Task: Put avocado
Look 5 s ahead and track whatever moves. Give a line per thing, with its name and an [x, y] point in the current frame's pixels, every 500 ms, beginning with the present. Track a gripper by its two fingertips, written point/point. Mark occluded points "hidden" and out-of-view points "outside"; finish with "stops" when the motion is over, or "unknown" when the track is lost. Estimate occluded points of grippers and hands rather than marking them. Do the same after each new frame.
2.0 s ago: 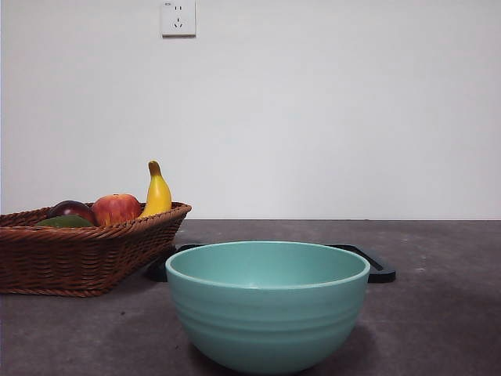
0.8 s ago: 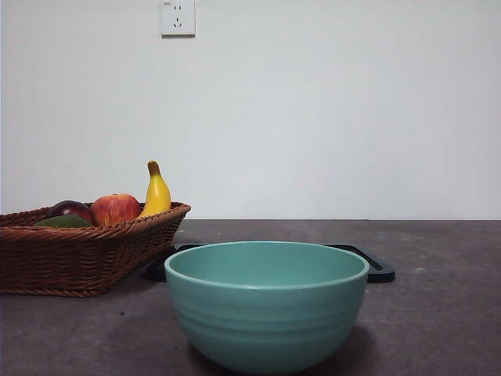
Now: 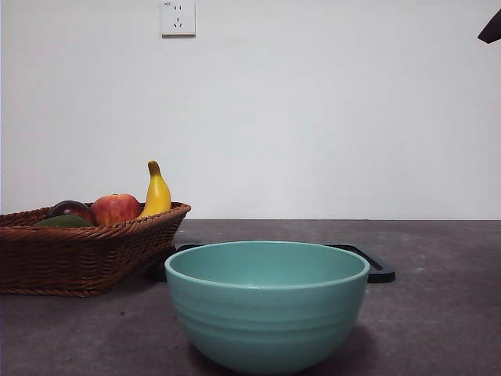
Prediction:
green avocado: [63, 238] [63, 238] [63, 238] [61, 236] [72, 195] [160, 127] [250, 257] [262, 294] stops
left gripper: outside [8, 123]/[73, 101] [32, 214]/[96, 213] [33, 245]/[93, 247] [54, 203]/[101, 203] [143, 136]/[195, 131] [235, 268]/[289, 282] [239, 300]/[304, 298] [235, 171]/[295, 149] [129, 61]/[159, 38] [39, 73]/[27, 88]
right gripper: [482, 40]/[499, 74] [482, 40]/[499, 74] [482, 40]/[499, 74] [482, 40]/[499, 74] [482, 40]/[499, 74] [482, 40]/[499, 74] [482, 40]/[499, 74] [482, 40]/[499, 74] [482, 40]/[499, 74] [443, 67]/[471, 103] [351, 131]/[400, 168]

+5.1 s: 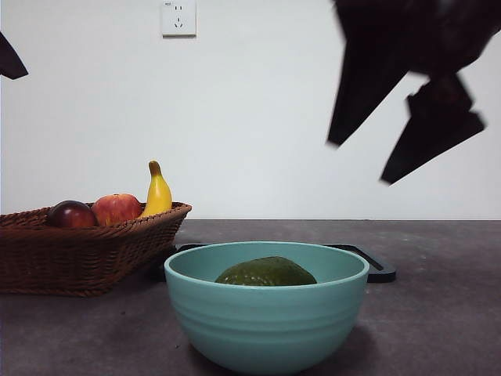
green avocado: [265, 294] [265, 294] [264, 291] [233, 217] [259, 202] [258, 235] stops
teal bowl: [266, 305] [266, 305] [265, 302] [235, 226] [261, 205] [261, 239] stops
left gripper: [21, 76]/[0, 98] [21, 76]/[0, 98] [21, 76]/[0, 98] [21, 76]/[0, 98] [21, 76]/[0, 98] [21, 76]/[0, 98] [21, 76]/[0, 98] [21, 76]/[0, 98] [22, 73]/[3, 92] [31, 42]/[39, 32] [31, 42]/[39, 32]
right gripper: [333, 144]/[386, 182] [289, 258]/[331, 256] [293, 269]/[303, 265] [277, 206]/[286, 203] [293, 197]/[300, 197] [290, 219]/[301, 221] [290, 160]/[321, 168] outside [412, 0]/[417, 20] outside outside

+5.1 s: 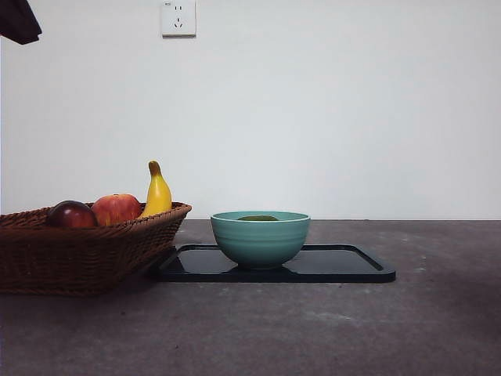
left gripper: [31, 42]/[39, 32] [45, 45]/[54, 37] outside outside outside outside outside outside outside outside outside

